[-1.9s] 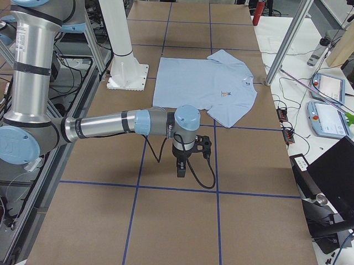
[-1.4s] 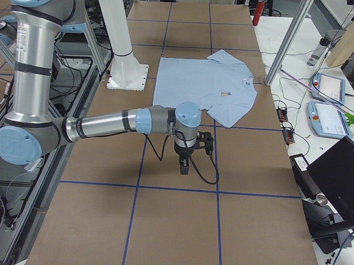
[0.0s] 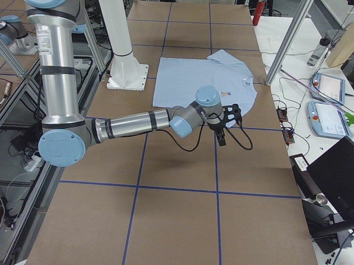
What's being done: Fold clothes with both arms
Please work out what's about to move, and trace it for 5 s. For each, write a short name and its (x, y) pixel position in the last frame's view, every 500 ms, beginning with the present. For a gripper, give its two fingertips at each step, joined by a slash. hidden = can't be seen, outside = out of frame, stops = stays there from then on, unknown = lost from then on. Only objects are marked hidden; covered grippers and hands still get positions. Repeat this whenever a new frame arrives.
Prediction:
robot's right gripper: (219, 128)/(223, 145) (230, 124)/(231, 136) (231, 121)/(232, 129) (230, 122)/(231, 129) (230, 124)/(231, 130) (231, 125)/(231, 125) (232, 110)/(232, 110) (230, 96)/(230, 96) (231, 93)/(231, 93) stops

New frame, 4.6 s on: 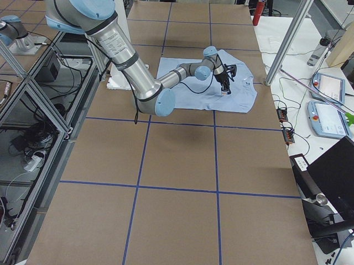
robot's left gripper: outside outside outside (221, 5)/(218, 9) (225, 28)/(224, 31) (223, 44)/(223, 47) (223, 48)/(223, 51) (223, 49)/(223, 52) (222, 50)/(223, 53) (223, 51)/(223, 51) (223, 54)/(223, 54)
robot's right gripper: (230, 94)/(230, 94) (230, 90)/(230, 92) (238, 79)/(238, 88) (243, 87)/(246, 98) (243, 101)/(249, 114) (243, 104)/(249, 117) stops

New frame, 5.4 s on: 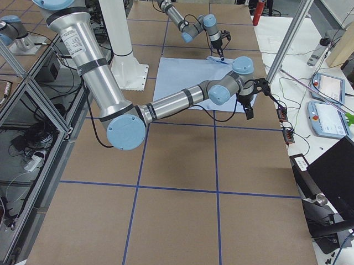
robot's left gripper: (222, 60)/(223, 61) (224, 65)/(224, 65) (224, 66)/(224, 66) (224, 67)/(224, 67) (223, 65)/(224, 68) (217, 57)/(218, 63) (202, 47)/(201, 51) (181, 47)/(181, 50) (166, 54)/(167, 56) (163, 57)/(164, 60) (163, 58)/(163, 60)
robot's right gripper: (243, 105)/(249, 118) (243, 105)/(249, 118) (243, 105)/(248, 118) (243, 105)/(248, 118) (239, 103)/(244, 116) (221, 91)/(222, 104) (190, 87)/(186, 99) (170, 86)/(165, 97) (167, 84)/(161, 96) stops

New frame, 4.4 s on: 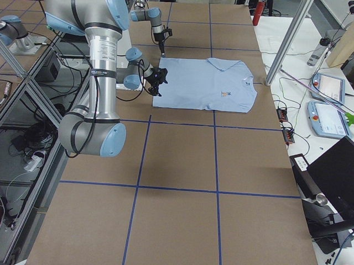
robot's left gripper: (163, 56)/(164, 59) (163, 58)/(163, 60) (163, 59)/(163, 61) (163, 61)/(163, 61) (163, 61)/(163, 61) (165, 60)/(165, 60) (166, 60)/(166, 60) (166, 60)/(166, 60) (166, 60)/(166, 60) (166, 59)/(166, 60) (163, 51)/(163, 51)
robot's right gripper: (167, 84)/(161, 96) (167, 84)/(161, 96) (167, 84)/(161, 96) (167, 84)/(161, 96) (164, 88)/(158, 99) (159, 95)/(153, 103) (156, 100)/(152, 106) (156, 102)/(152, 108) (156, 102)/(153, 107) (155, 102)/(155, 102) (149, 86)/(149, 86)

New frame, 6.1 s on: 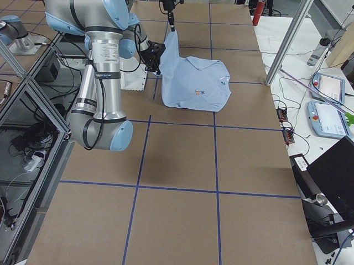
light blue T-shirt: (194, 80) (198, 81) (202, 83) (205, 84) (205, 84) (205, 84) (205, 84) (205, 84) (205, 84) (205, 84) (204, 81)
robot's left gripper: (180, 32)/(180, 32) (201, 32)/(201, 32) (213, 43)/(213, 43) (221, 53)/(221, 53) (224, 58)/(224, 58) (224, 55)/(224, 58) (210, 49)/(209, 54) (196, 53)/(195, 58) (193, 55)/(192, 58) (190, 58)/(189, 60) (189, 59)/(189, 59)
robot's right gripper: (164, 74)/(164, 74) (189, 76)/(189, 76) (208, 84)/(208, 85) (218, 96)/(218, 96) (219, 102)/(219, 102) (220, 99)/(218, 103) (222, 92)/(219, 101) stops

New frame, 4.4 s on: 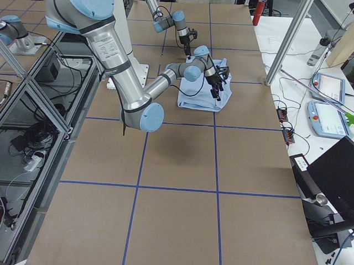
light blue T-shirt: (205, 84) (204, 82) (204, 79) (209, 73) (216, 67) (221, 66) stops
robot's left gripper: (190, 57)/(190, 60) (189, 59)/(189, 60) (191, 56)/(191, 56) (211, 46)/(210, 47) (234, 45)/(234, 45) (238, 43)/(238, 45) (235, 38)/(233, 45) stops
robot's right gripper: (222, 91)/(219, 101) (222, 91)/(219, 101) (222, 91)/(219, 101) (222, 91)/(219, 100) (222, 89)/(219, 98) (220, 82)/(216, 92) (217, 74)/(213, 82) (215, 76)/(212, 82) (212, 80)/(210, 85) (211, 82)/(209, 86) (210, 84)/(210, 84)

